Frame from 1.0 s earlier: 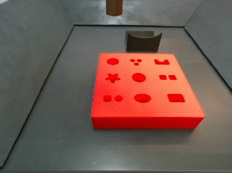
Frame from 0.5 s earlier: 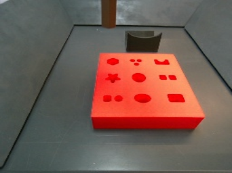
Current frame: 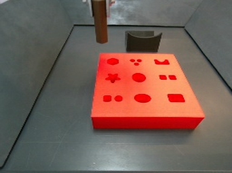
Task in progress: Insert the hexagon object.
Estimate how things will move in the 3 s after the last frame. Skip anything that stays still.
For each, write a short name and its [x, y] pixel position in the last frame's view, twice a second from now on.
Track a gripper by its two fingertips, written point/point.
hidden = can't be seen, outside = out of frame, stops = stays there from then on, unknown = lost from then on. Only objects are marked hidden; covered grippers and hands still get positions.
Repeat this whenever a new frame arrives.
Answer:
brown hexagonal peg: [100, 21] [107, 25] [109, 35] [112, 42] [113, 47] [113, 53] [113, 58]
robot gripper: [92, 17]/[108, 17] [98, 22]/[115, 21] [101, 33]/[116, 32] [104, 40]/[119, 40] [105, 45]/[120, 45] [106, 51]/[120, 52] [106, 56]/[120, 57]

